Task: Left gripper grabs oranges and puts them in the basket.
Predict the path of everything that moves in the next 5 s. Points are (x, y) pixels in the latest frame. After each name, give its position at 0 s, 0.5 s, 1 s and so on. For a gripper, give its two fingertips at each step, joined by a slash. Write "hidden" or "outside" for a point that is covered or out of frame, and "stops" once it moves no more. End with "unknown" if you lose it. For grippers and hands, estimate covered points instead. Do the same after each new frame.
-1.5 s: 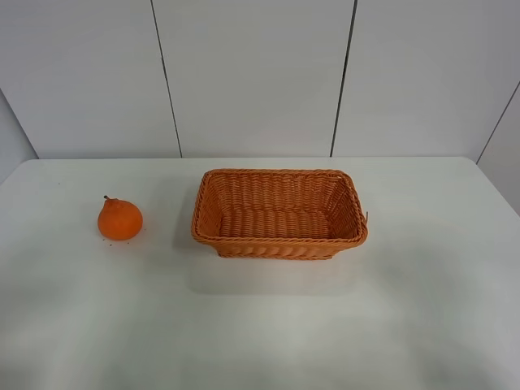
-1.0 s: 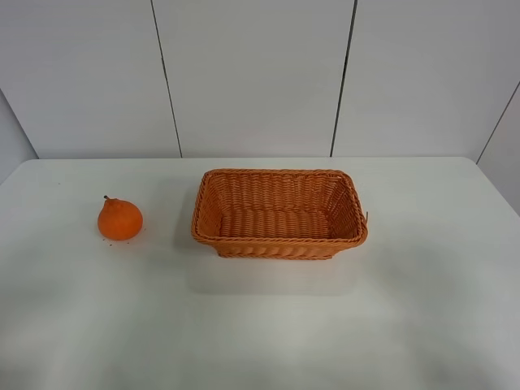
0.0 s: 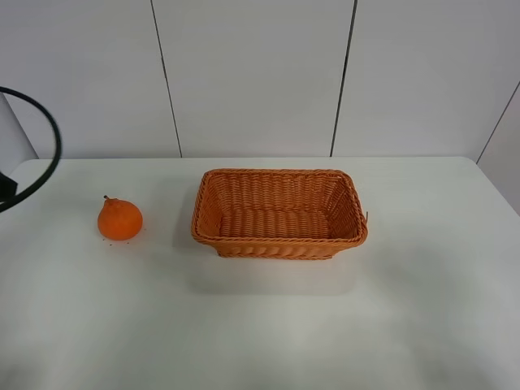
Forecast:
orange with stem: (120, 219) (120, 219) (120, 219) (120, 219) (120, 219) (118, 217) (114, 206) (116, 164) (203, 154) (251, 191) (260, 209)
black left gripper: outside outside outside (133, 221)/(93, 215) (132, 222)/(100, 216) (119, 217)/(109, 211) (115, 205)/(105, 199) (118, 164)/(107, 157) (204, 154)/(195, 148) (252, 189)/(244, 183) (262, 208)/(253, 200)

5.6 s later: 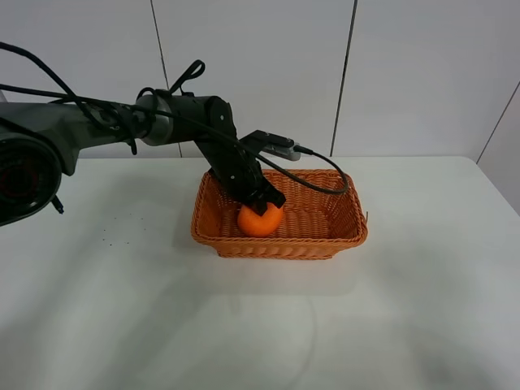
black left gripper: (262, 214)/(253, 207) (267, 218)/(248, 206) (275, 223)/(240, 205) (281, 191)/(244, 175) (246, 160)/(207, 146) (181, 132)/(138, 122) (127, 126)/(82, 119) (89, 119)/(38, 113) (59, 107)/(0, 99) outside outside

